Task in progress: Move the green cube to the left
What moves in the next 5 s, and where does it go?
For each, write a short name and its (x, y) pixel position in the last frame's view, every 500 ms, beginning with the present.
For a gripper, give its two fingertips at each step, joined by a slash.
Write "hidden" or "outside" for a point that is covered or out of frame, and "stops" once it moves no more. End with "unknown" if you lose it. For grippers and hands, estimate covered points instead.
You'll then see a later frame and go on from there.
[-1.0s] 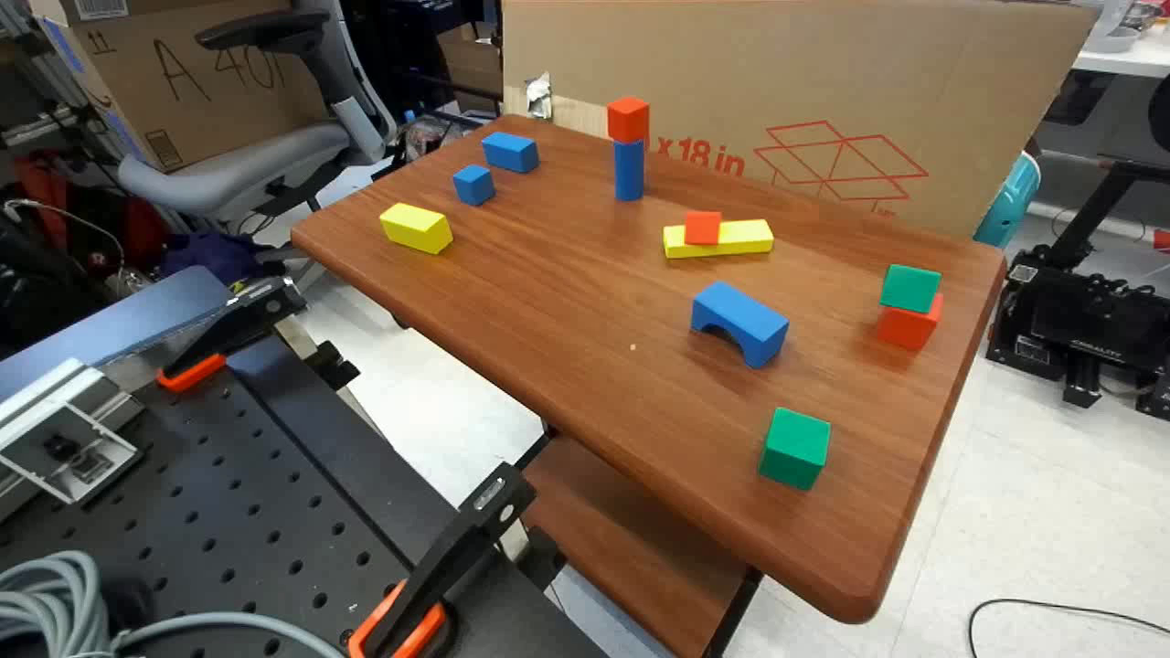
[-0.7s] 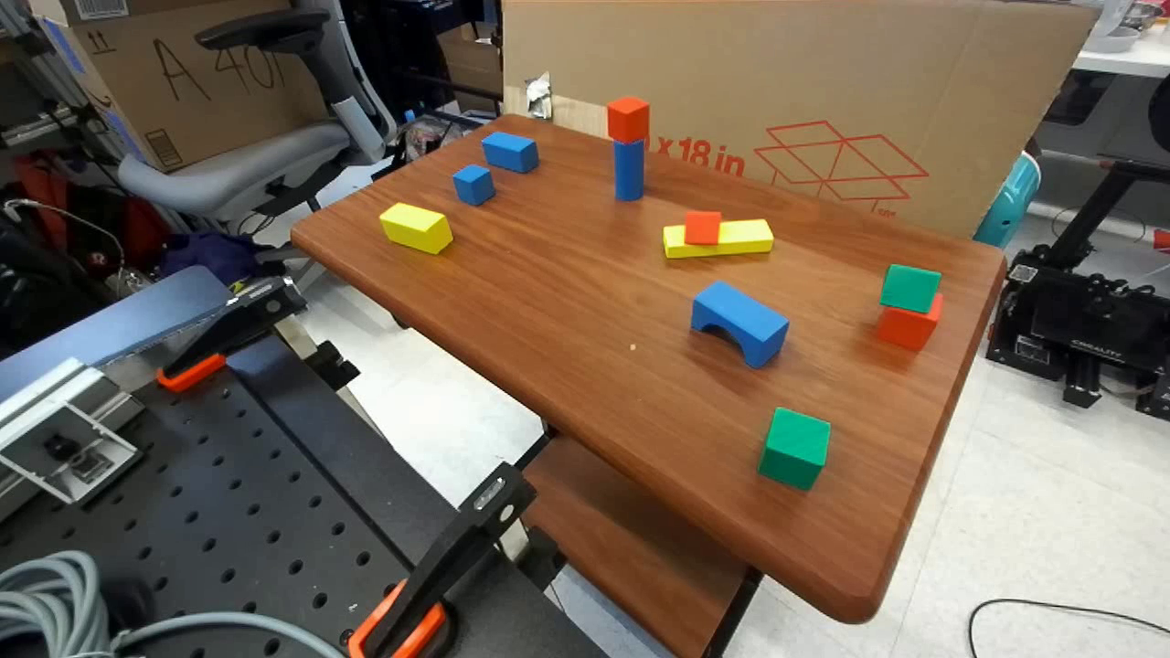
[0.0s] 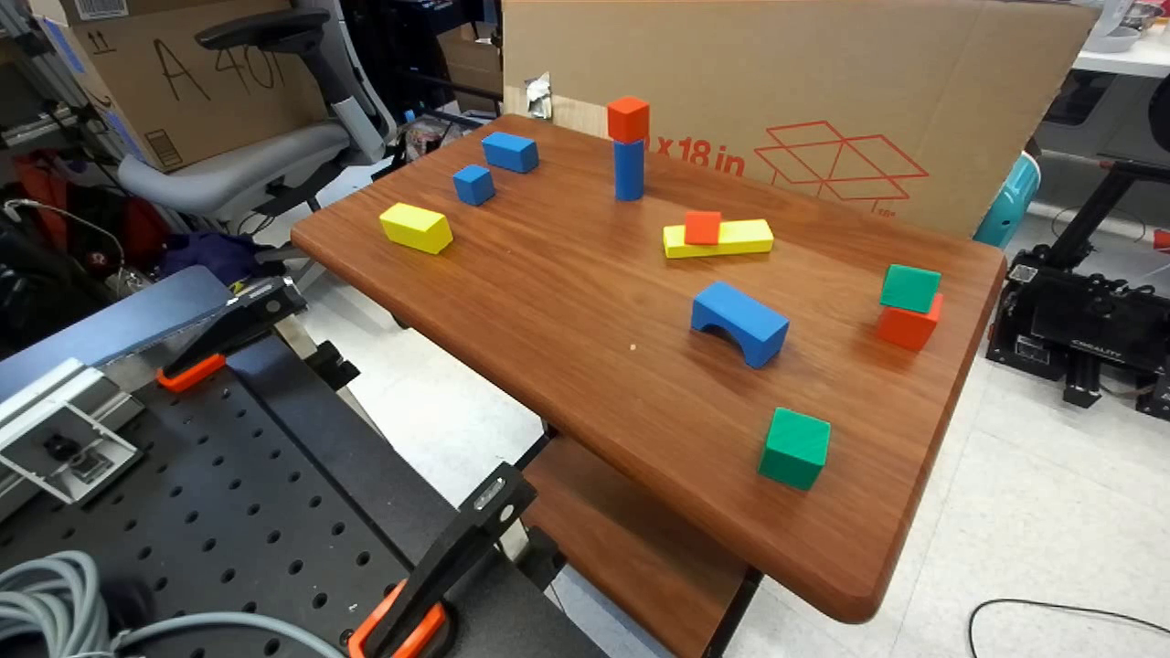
green cube: (795, 448) (795, 448) (795, 448) (795, 448) (795, 448) (795, 448) (795, 448) (795, 448) (795, 448) (794, 449) (761, 429)
gripper: outside outside outside outside outside (886, 179)/(648, 159) (896, 354)/(700, 302) (901, 446)/(718, 383) (904, 470)/(732, 410) (852, 487)/(747, 451) (813, 496)/(750, 471)

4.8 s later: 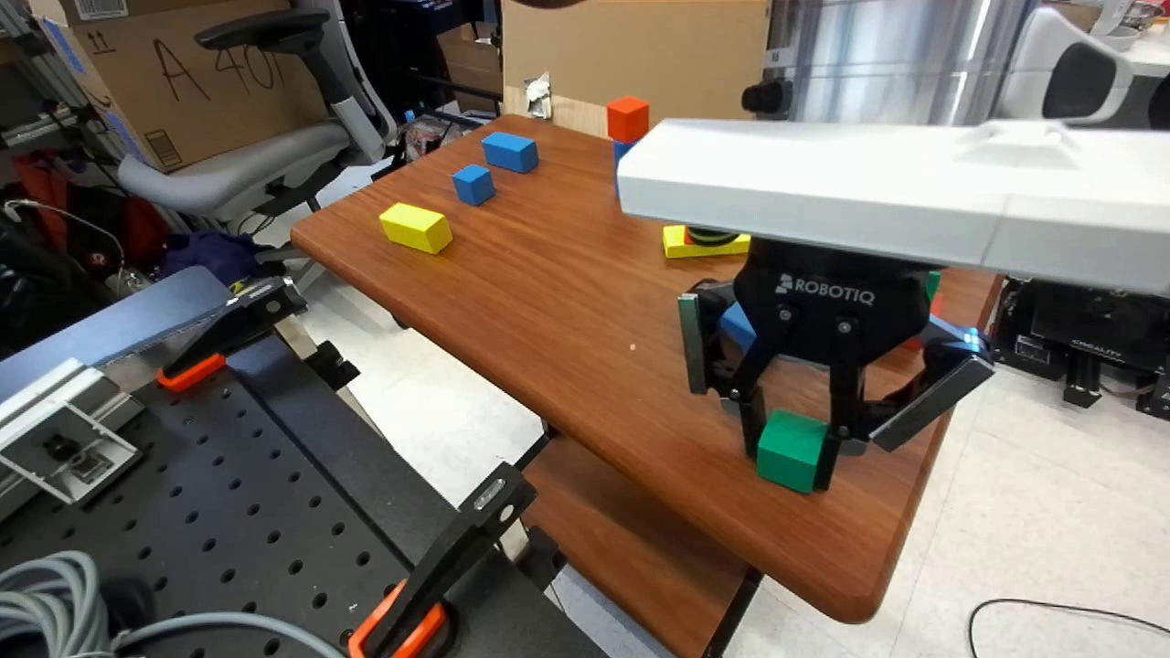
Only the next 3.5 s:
green cube: (792, 451) (715, 395) (639, 338) (570, 290) (538, 285) stops
gripper: (818, 480)/(757, 458) (786, 480)/(721, 452) (657, 348)/(611, 326) (594, 315)/(557, 297) (556, 306)/(524, 290) (547, 309)/(517, 293) (580, 323)/(508, 285) (581, 294)/(481, 253)

